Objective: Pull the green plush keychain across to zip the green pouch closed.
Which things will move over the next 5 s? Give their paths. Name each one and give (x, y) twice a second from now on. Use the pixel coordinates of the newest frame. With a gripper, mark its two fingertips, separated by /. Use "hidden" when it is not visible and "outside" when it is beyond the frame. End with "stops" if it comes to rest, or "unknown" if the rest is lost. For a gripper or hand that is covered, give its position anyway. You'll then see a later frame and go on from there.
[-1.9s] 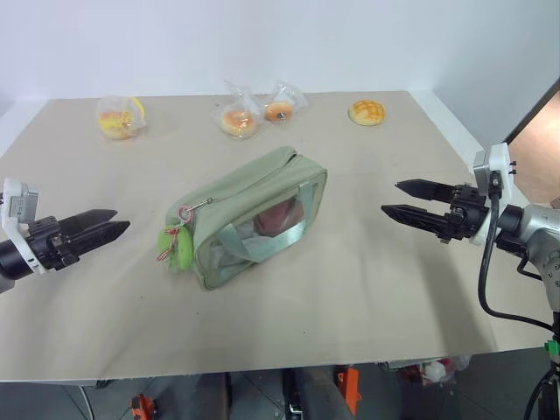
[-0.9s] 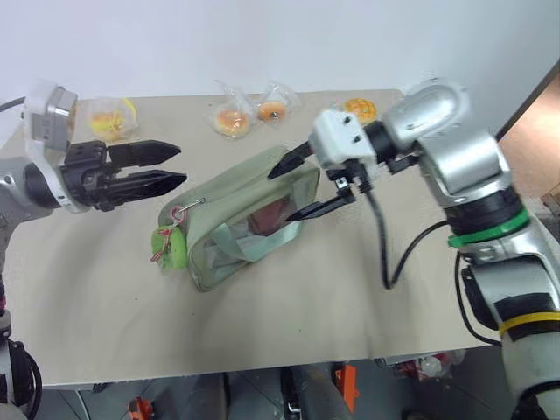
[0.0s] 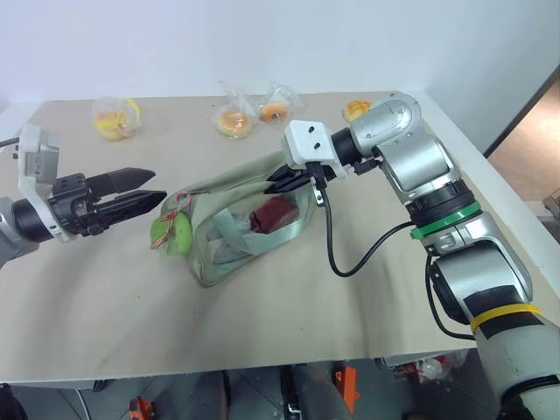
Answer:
green pouch with clear window: (242, 218) (295, 184) (277, 195) (270, 207) (268, 211) stops
green plush keychain: (172, 231) (218, 169) (197, 182) (186, 199) (183, 203) (182, 204) (181, 205) (181, 202) (183, 202) (183, 194) (179, 169)
left gripper: (156, 173)/(167, 193) (161, 180)/(172, 198) (130, 165)/(145, 183) (133, 170)/(148, 188) (154, 185)/(166, 204) (152, 189)/(162, 207) (150, 192)/(158, 209) (160, 204)/(169, 222) (172, 205)/(181, 223) (177, 202)/(186, 212) (173, 177)/(178, 181)
right gripper: (266, 180)/(263, 192) (318, 159)/(312, 175) (292, 161)/(288, 176) (277, 180)/(281, 203) (294, 190)/(300, 223) (317, 189)/(314, 218) (339, 189)/(329, 213) (337, 196)/(331, 206) stops

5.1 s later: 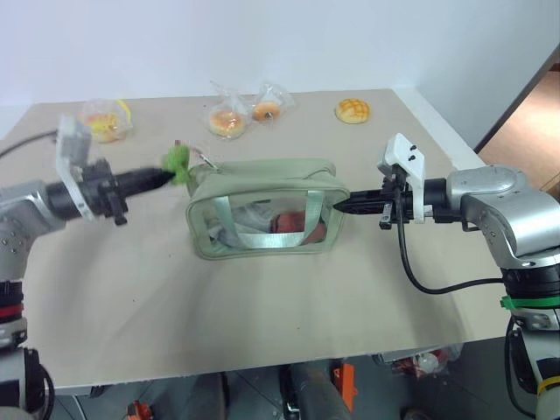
green plush keychain: (178, 164) (235, 154) (243, 157) (237, 160) stops
left gripper: (172, 171)/(176, 175) (224, 159)/(228, 166) (232, 159)/(235, 167) (197, 142)/(206, 165) (180, 195)/(188, 220) (188, 206)/(197, 225) (194, 204)/(200, 210) (193, 204)/(199, 209) (195, 203)/(201, 209) stops
right gripper: (339, 199)/(333, 207) (338, 195)/(332, 203) (338, 197)/(332, 205) (336, 195)/(330, 203) (335, 194)/(328, 202) (335, 194)/(328, 202) (336, 189)/(327, 202) (335, 139)/(321, 167) (307, 89)/(293, 127) (252, 118)/(242, 156) (242, 138)/(233, 167)

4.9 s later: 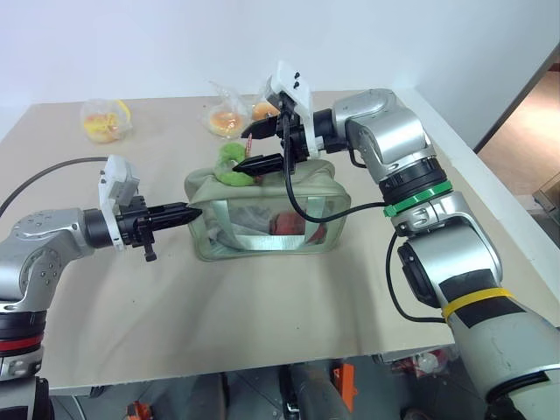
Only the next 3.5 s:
green plush keychain: (235, 165) (238, 162) (275, 124) (320, 169) (365, 214) (361, 229) (356, 231) (349, 232)
left gripper: (197, 207)/(203, 212) (197, 207)/(203, 212) (198, 205)/(204, 209) (198, 207)/(204, 212) (199, 210)/(205, 215) (195, 212)/(202, 218) (192, 213)/(199, 220) (190, 213)/(200, 227)
right gripper: (241, 136)/(232, 170) (245, 145)/(239, 157) (290, 105)/(283, 120) (331, 153)/(327, 164) (372, 201)/(372, 209) (364, 215)/(366, 225) (356, 214)/(358, 229) (350, 207)/(351, 234)

